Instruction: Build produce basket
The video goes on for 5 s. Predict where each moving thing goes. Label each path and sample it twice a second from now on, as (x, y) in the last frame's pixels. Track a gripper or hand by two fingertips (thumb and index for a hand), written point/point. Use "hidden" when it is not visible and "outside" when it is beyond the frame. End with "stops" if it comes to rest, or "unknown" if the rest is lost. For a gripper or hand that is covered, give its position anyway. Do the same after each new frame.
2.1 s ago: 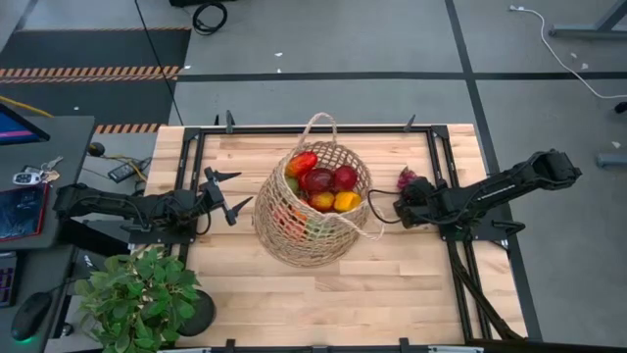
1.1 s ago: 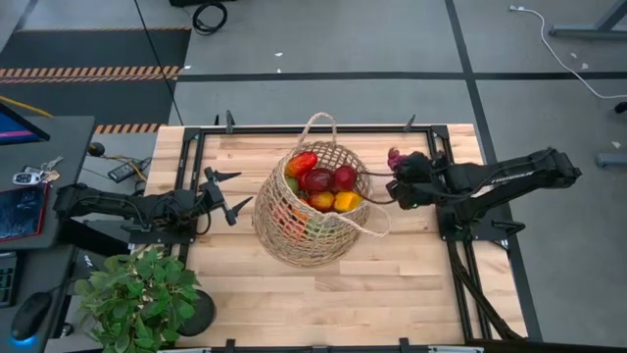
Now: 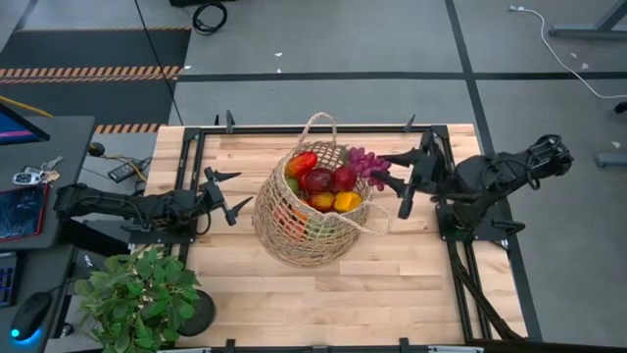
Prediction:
purple grape bunch: (366, 166) (341, 182) (318, 194) (321, 198) (324, 207) stops
robot's right gripper: (373, 173)/(377, 159) (346, 195)/(347, 182) (320, 202)/(317, 191) (321, 204)/(320, 183) (363, 190)/(368, 167) (391, 222)/(389, 200) (384, 223)/(377, 203) (383, 216)/(378, 197) (391, 218)/(384, 199) stops

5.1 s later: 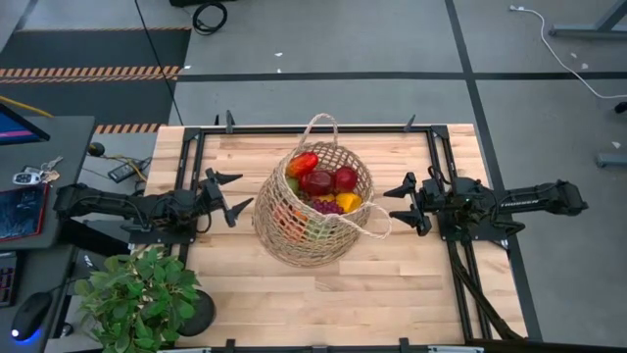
human hand: outside outside outside outside outside outside outside outside outside (1, 329)/(14, 321) (5, 321)/(24, 304)

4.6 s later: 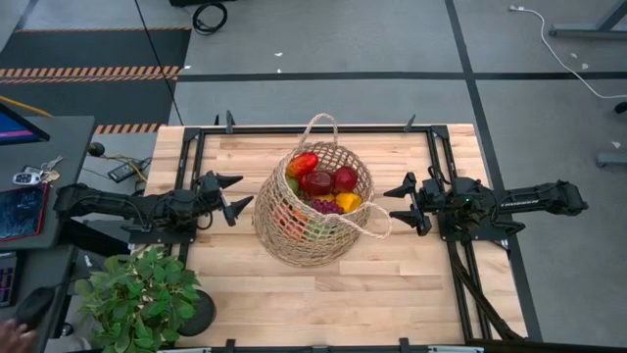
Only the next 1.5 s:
human hand: (1, 329)/(14, 321) (6, 319)/(26, 300) (10, 314)/(34, 289) (10, 316)/(35, 292)

